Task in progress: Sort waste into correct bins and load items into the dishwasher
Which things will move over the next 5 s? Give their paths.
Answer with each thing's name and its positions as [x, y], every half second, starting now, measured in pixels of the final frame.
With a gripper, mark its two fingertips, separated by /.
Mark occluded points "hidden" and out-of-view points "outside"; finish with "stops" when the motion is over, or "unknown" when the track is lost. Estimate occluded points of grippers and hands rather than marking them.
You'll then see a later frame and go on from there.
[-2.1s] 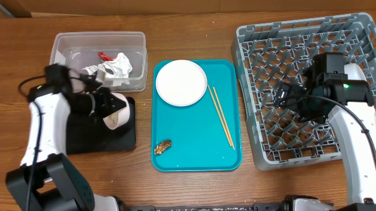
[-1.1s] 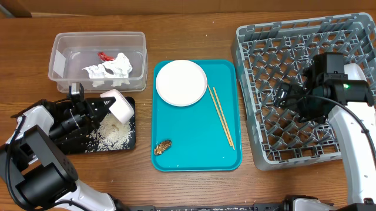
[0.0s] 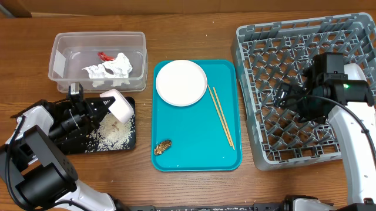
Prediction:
small pink bowl: [117, 106] [117, 106] [115, 105] [127, 106] [162, 110] [191, 120] [198, 121] [200, 121] [200, 122] [200, 122] [207, 109]
robot's left gripper: [114, 98]/[114, 98] [114, 99]/[114, 99] [112, 99]/[112, 99] [119, 100]/[119, 100] [167, 105]/[167, 105] [204, 128]/[204, 128] [209, 127]/[212, 129] [186, 102]/[197, 104] [141, 102]/[157, 100] stops
robot's right gripper: [274, 104]/[304, 113] [274, 104]/[304, 114] [274, 104]/[304, 114] [274, 105]/[304, 114] [274, 105]/[304, 115] [274, 105]/[304, 115] [274, 105]/[304, 115] [271, 103]/[301, 113] [225, 105]/[254, 103] [206, 121]/[228, 119] [212, 125]/[221, 125]

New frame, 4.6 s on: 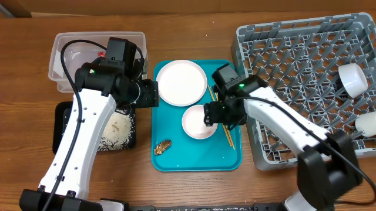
small pink bowl: [200, 122] [209, 105] [218, 89] [227, 73] [309, 18] [361, 27] [356, 43] [338, 46] [328, 48] [326, 50] [326, 50]
robot's left gripper: [139, 101]/[159, 99] [138, 101]/[160, 99] [139, 101]/[159, 99] [139, 101]/[159, 99] [139, 101]/[159, 99] [138, 101]/[159, 99] [138, 100]/[160, 97] [138, 100]/[161, 97] [137, 100]/[161, 97] [146, 114]/[170, 112] [156, 134]/[180, 135]
robot's right gripper: [207, 124]/[226, 123] [213, 125]/[219, 124] [217, 128]/[218, 128] [250, 78]/[250, 78] [344, 27]/[345, 27] outside [362, 56]/[362, 56] [327, 61]/[343, 62] [324, 59]/[347, 62] [298, 110]/[307, 112] [276, 135]/[283, 137]

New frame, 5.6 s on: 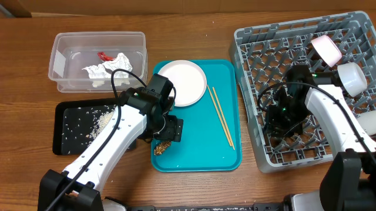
brown food scrap: [163, 147] [163, 147] [163, 147] [163, 147] [163, 148] [164, 149] [162, 133] [100, 120] [90, 126] [91, 130] [91, 132]
robot's left gripper: [156, 136]/[180, 137] [156, 136]/[180, 137] [156, 135]/[180, 136] [155, 133]/[179, 135] [155, 143]/[177, 145] [162, 148]/[168, 149] [158, 131]/[162, 131] [96, 119]/[100, 117] [88, 126]/[91, 124] [86, 129]/[93, 125] [88, 129]/[97, 123]
robot's right gripper: [263, 135]/[270, 137] [259, 136]/[267, 138] [261, 138]/[271, 140] [272, 113]/[287, 115] [289, 112]/[305, 117] stops

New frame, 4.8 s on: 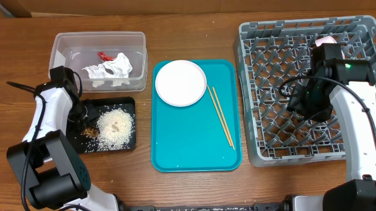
pale pink plate: [181, 83] [181, 83] [181, 83] [181, 83] [182, 85] [180, 94] [181, 89] [232, 50] [295, 29] [313, 36] [307, 48]
robot's left gripper: [86, 129]/[93, 125] [96, 124]/[106, 117] [114, 120]/[132, 112] stops
robot's right gripper: [289, 114]/[305, 119] [282, 83]/[298, 88] [212, 72]/[231, 69] [198, 93]/[215, 94] [198, 102]/[206, 103] [204, 104]/[206, 105] [211, 96]/[211, 96] [265, 46]/[265, 46] [346, 33]/[346, 33] [341, 53]/[341, 53] [307, 59]/[320, 57]

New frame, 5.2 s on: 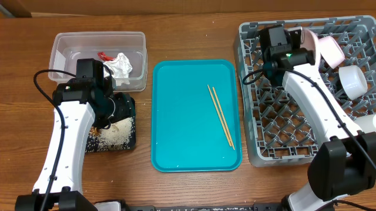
wooden chopstick: [219, 115] [219, 115] [219, 115] [219, 116] [218, 117] [217, 118] [216, 113] [215, 108] [244, 75] [258, 85] [254, 97]
robot's right gripper: [297, 69]/[314, 66] [247, 79]/[268, 78] [216, 112]/[232, 107] [210, 124]/[225, 119] [209, 132]/[224, 127] [215, 133]/[223, 131] [220, 137]/[222, 137] [222, 126]/[222, 126] [257, 99]/[257, 99] [261, 111]/[261, 111] [257, 115]/[261, 114]

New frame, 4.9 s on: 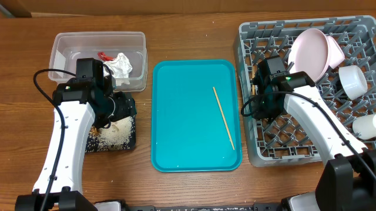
wooden chopstick: [224, 118] [224, 118] [224, 118] [224, 118] [223, 118] [221, 119] [222, 119] [232, 107] [267, 82] [262, 99] [260, 106]
robot's right gripper: [258, 115]/[261, 114] [258, 117]/[263, 116] [236, 88]/[246, 85] [224, 106]/[235, 103] [221, 114]/[232, 111] [220, 121]/[226, 119] [225, 123]/[225, 123] [228, 99]/[228, 99] [272, 87]/[272, 87] [264, 102]/[267, 102] [259, 103]/[267, 103]

